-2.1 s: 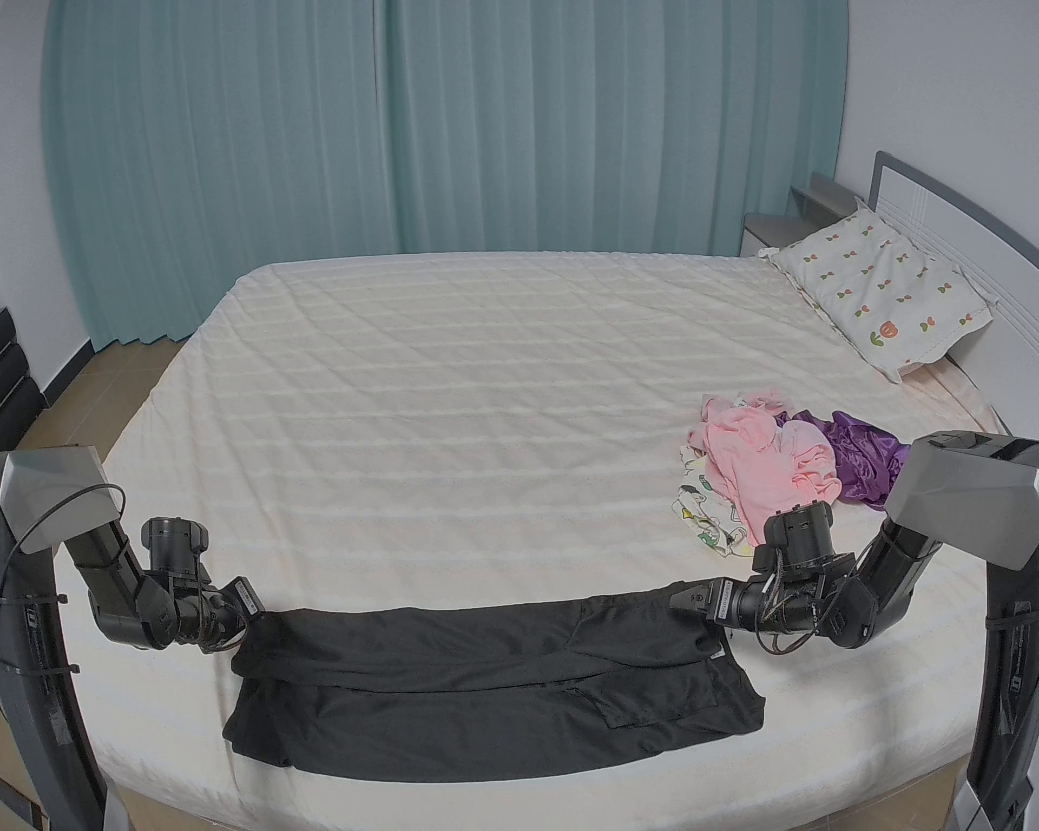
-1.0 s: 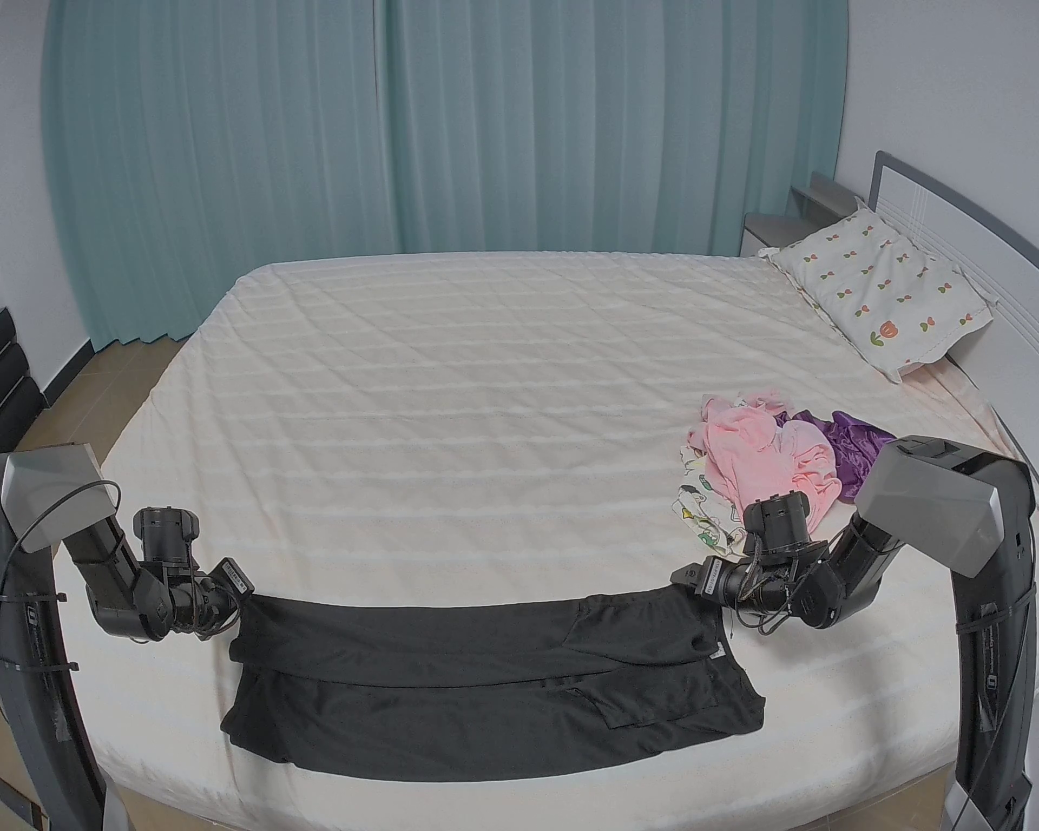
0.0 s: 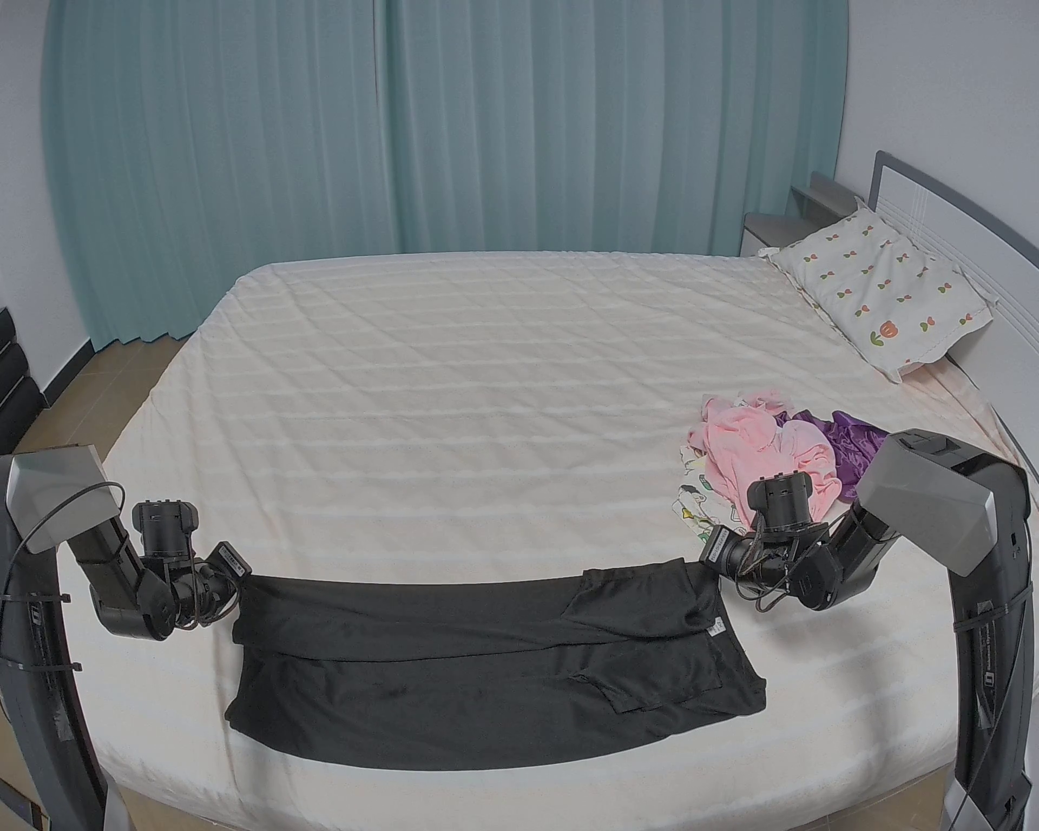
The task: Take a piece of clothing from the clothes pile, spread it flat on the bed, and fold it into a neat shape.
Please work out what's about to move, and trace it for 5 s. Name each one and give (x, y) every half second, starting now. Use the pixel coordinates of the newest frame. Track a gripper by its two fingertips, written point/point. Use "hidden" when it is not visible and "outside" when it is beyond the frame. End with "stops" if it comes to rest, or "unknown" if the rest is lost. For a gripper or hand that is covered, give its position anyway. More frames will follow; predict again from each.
robot's left gripper: (242, 578)/(244, 576) (231, 606)/(269, 562) (235, 645)/(278, 606) (247, 624)/(249, 622) (243, 613)/(246, 610) (243, 610)/(245, 608) (242, 608)/(244, 606) (237, 590)/(239, 587) (228, 562)/(230, 559) (235, 606)/(237, 604) (240, 634)/(243, 632)
robot's right gripper: (710, 553)/(714, 556) (685, 540)/(735, 570) (688, 540)/(736, 577) (677, 562)/(729, 596) (654, 583)/(714, 614) (653, 605)/(718, 632) (675, 612)/(687, 617) (687, 575)/(690, 577) (702, 531)/(705, 534) (705, 579)/(708, 581) (704, 608)/(708, 609)

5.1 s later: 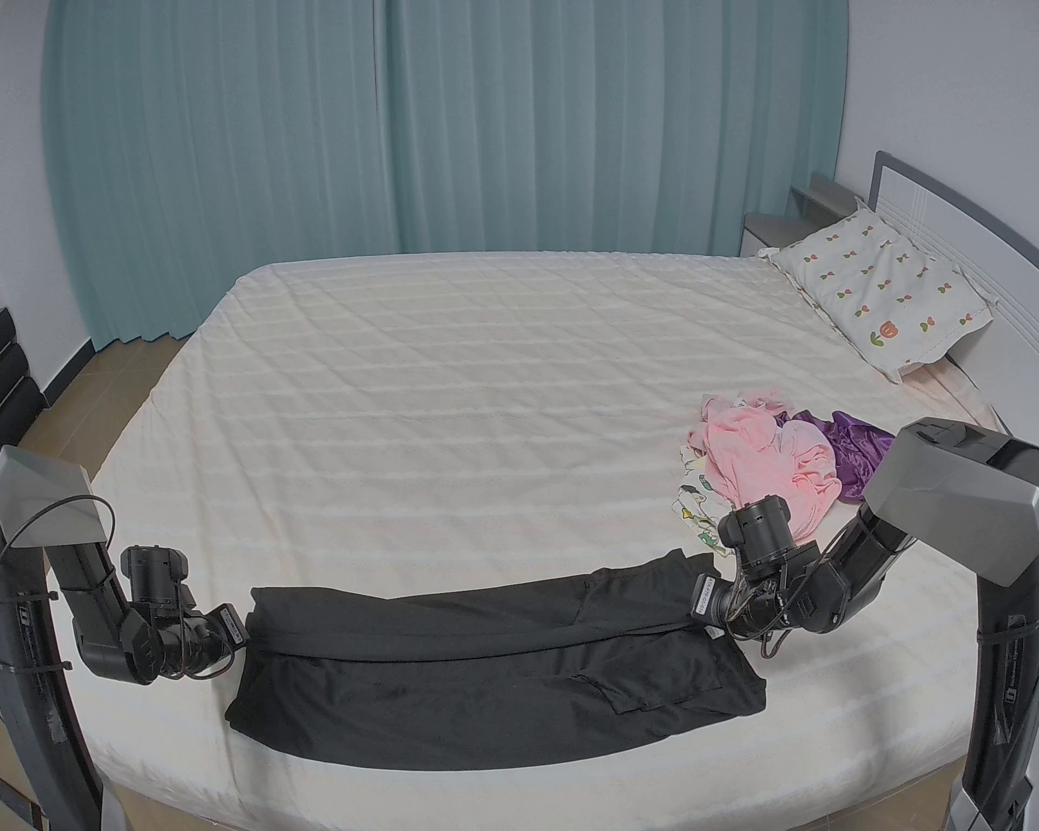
black T-shirt: (494, 669) (494, 669) (494, 669) (494, 669) (494, 669) (494, 669) (494, 669) (493, 663) (493, 648) (492, 633) (492, 630)
robot's left gripper: (241, 638)/(244, 637) (228, 660)/(263, 642) (220, 652)/(265, 618) (221, 634)/(261, 594) (222, 634)/(263, 594) (224, 638)/(265, 599) (224, 637)/(265, 597) (222, 638)/(264, 598) (229, 696)/(275, 659) (231, 688)/(283, 654) (242, 684)/(246, 682)
robot's right gripper: (703, 612)/(707, 613) (687, 613)/(717, 623) (668, 542)/(730, 570) (589, 552)/(659, 558) (570, 569)/(624, 567) (589, 559)/(592, 559) (561, 553)/(620, 555) (625, 572)/(690, 597) (656, 566)/(709, 608) (653, 574)/(705, 615) (656, 585)/(708, 624)

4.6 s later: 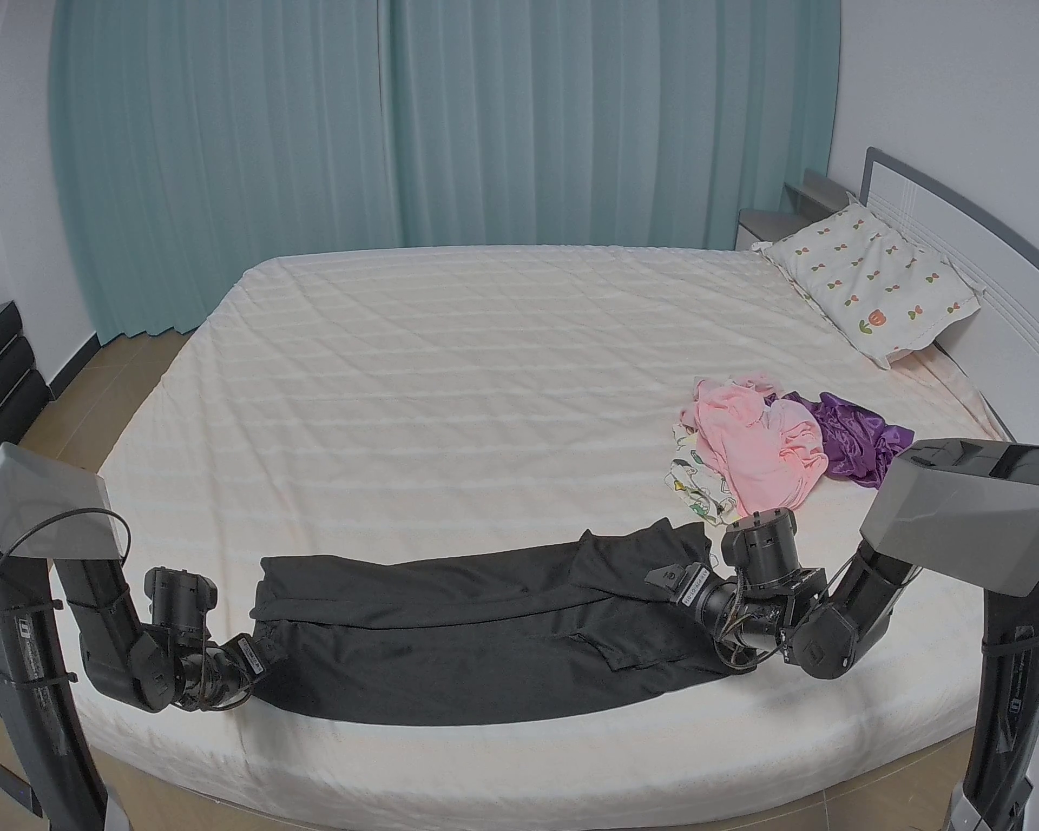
robot's left gripper: (231, 686)/(283, 653) (241, 686)/(244, 685) (226, 704)/(257, 689) (224, 690)/(273, 653) (222, 677)/(268, 637) (222, 676)/(268, 636) (221, 673)/(267, 633) (231, 646)/(278, 607) (241, 614)/(295, 599) (249, 614)/(302, 600) (261, 619)/(304, 608)
robot's right gripper: (653, 576)/(705, 616) (657, 588)/(710, 627) (664, 599)/(719, 634) (673, 608)/(728, 643) (660, 611)/(718, 640) (670, 626)/(705, 641) (697, 646)/(701, 647) (669, 627)/(729, 652) stops

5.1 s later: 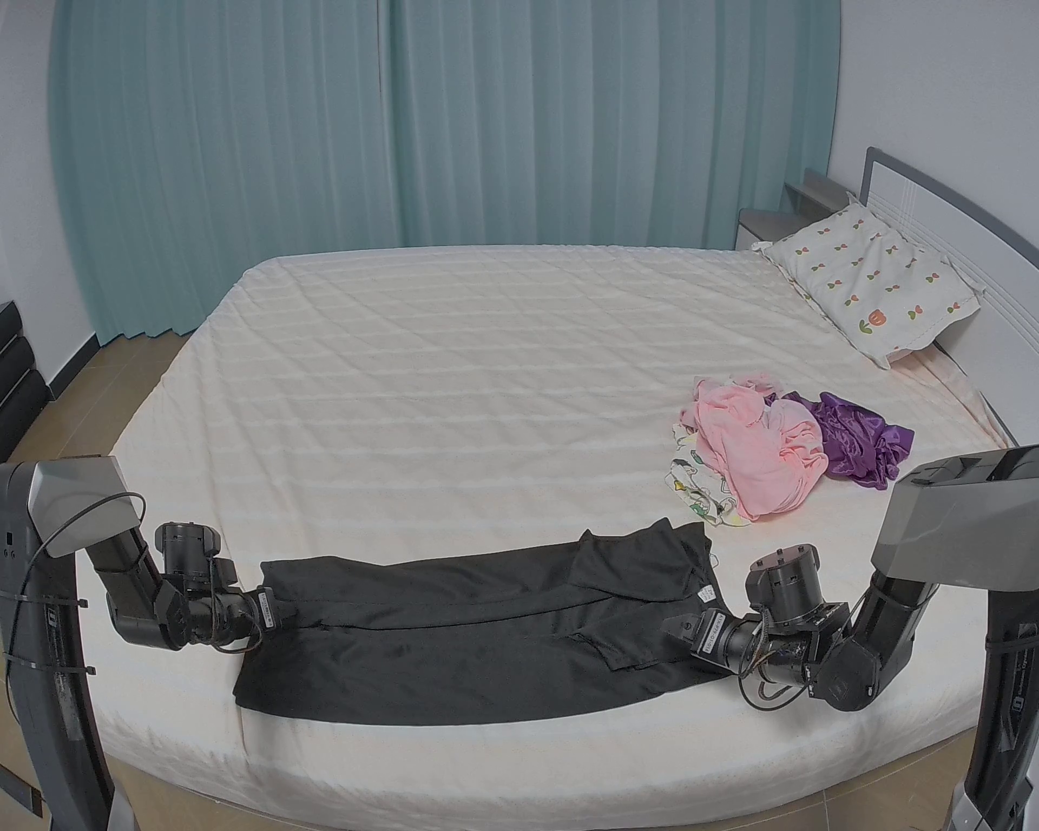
black T-shirt: (492, 630) (489, 630) (478, 630) (473, 631) (474, 631) (452, 632) (414, 633) (375, 632) stops
robot's left gripper: (271, 617)/(292, 611) (261, 607)/(265, 606) (213, 588)/(217, 587) (235, 585)/(239, 583) (284, 579)/(289, 577) (332, 580)/(337, 578) (382, 566)/(387, 564) (409, 561)/(415, 559) (408, 564)/(449, 544) (372, 583)/(438, 541) (322, 617)/(380, 565)

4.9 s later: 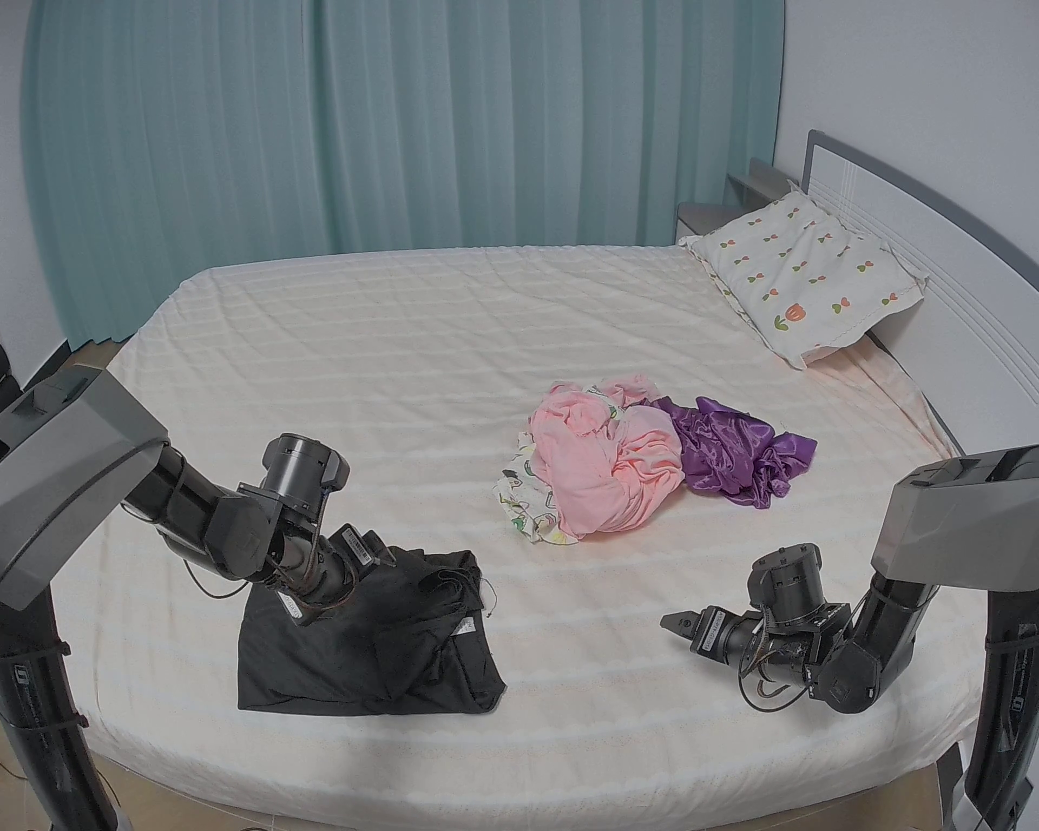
black T-shirt: (365, 635) (375, 633) (442, 637) (511, 640) (551, 644) (554, 649) stops
robot's left gripper: (329, 613)/(387, 562) (317, 628)/(367, 571) (285, 636)/(328, 577) (275, 637)/(315, 577) stops
robot's right gripper: (667, 618)/(725, 644) (665, 616)/(724, 641) (619, 605)/(683, 625) (572, 619)/(644, 618) (566, 656)/(639, 641) (622, 658)/(626, 658) (686, 668)/(690, 667) (690, 680)/(722, 674) (656, 606)/(725, 604) (613, 577)/(673, 576) (649, 556)/(653, 556)

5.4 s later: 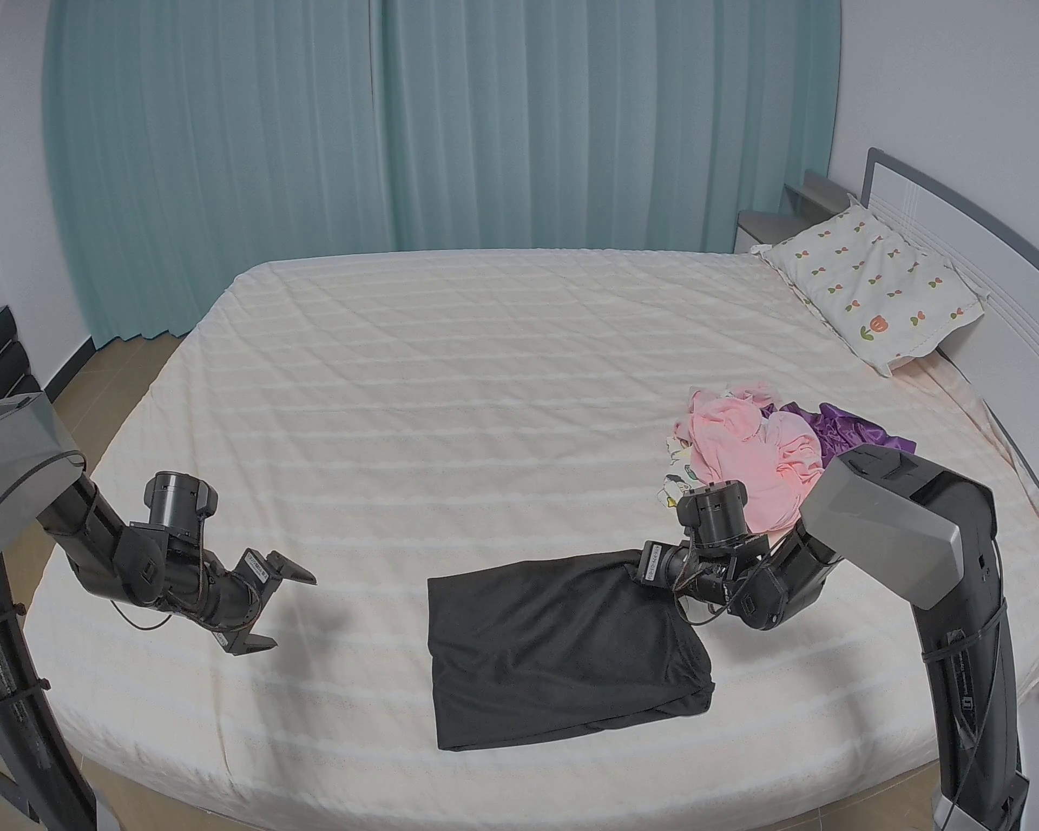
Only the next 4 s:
robot's right gripper: (646, 557)/(662, 560) (636, 561)/(695, 580) (646, 641)/(704, 641) (691, 661)/(695, 661) (699, 675)/(713, 674) (666, 598)/(725, 604) (629, 536)/(675, 550) (659, 542)/(662, 543) (658, 536)/(688, 548)

